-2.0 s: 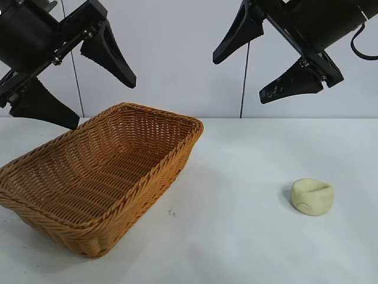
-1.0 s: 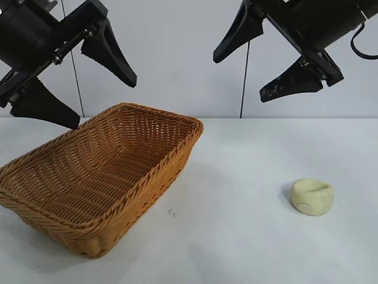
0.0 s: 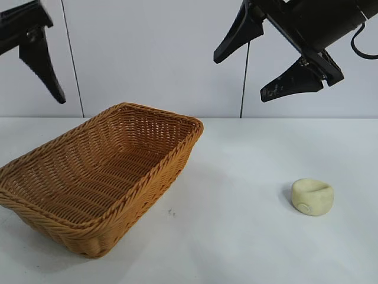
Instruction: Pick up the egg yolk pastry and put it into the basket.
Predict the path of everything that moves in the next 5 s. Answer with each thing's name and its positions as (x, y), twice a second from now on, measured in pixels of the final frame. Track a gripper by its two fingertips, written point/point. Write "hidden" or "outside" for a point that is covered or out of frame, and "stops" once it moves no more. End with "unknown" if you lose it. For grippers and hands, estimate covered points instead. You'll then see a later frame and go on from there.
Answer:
brown wicker basket: (100, 177) (100, 177) (100, 177) (100, 177) (100, 177) (102, 177) (115, 160) (133, 136) (161, 149) (162, 156) (170, 184)
robot's left gripper: outside/(48, 105) outside/(15, 157) outside/(37, 166) (19, 247)/(61, 206) (18, 259)/(57, 218) (37, 237)/(47, 227) (39, 199)/(45, 195) (46, 160)/(52, 156) (83, 153)/(88, 150) (79, 154)/(84, 152) (90, 189)/(96, 187)

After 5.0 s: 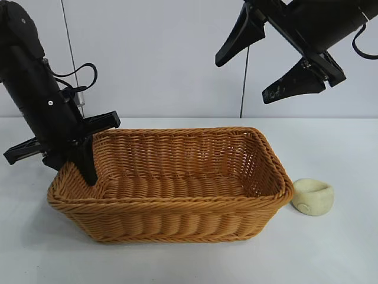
robot's left gripper: (90, 189)/(96, 187) (78, 194)/(108, 184) (72, 145)/(111, 134) (22, 108)/(64, 107) outside/(8, 106) outside outside stops

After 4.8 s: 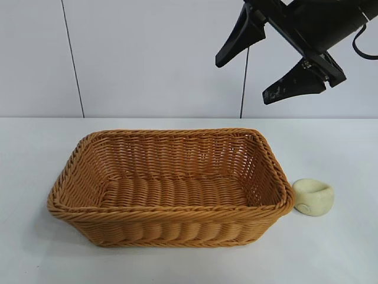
pale yellow egg yolk pastry: (312, 197) (312, 197) (312, 197) (311, 197) (314, 196) (330, 142) (309, 98) (233, 103) (180, 154) (174, 185) (174, 191)
robot's right gripper: (230, 80)/(261, 102) (273, 122)/(310, 132) (338, 146)/outside (311, 201)/(349, 204) (321, 208)/(332, 209) (337, 157)/(343, 157) (330, 95)/(335, 96) (230, 96)/(235, 97) (175, 156)/(180, 156) (166, 190)/(197, 189) (207, 140)/(245, 135)

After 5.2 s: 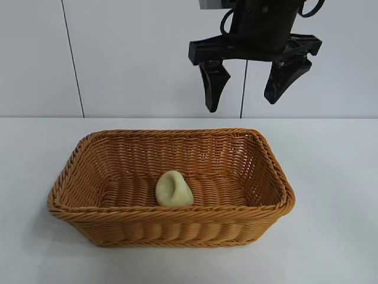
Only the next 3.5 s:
robot's right gripper: (223, 117)/(260, 111) (282, 97)/(321, 91) outside (359, 105)/outside (368, 101)/outside outside outside outside

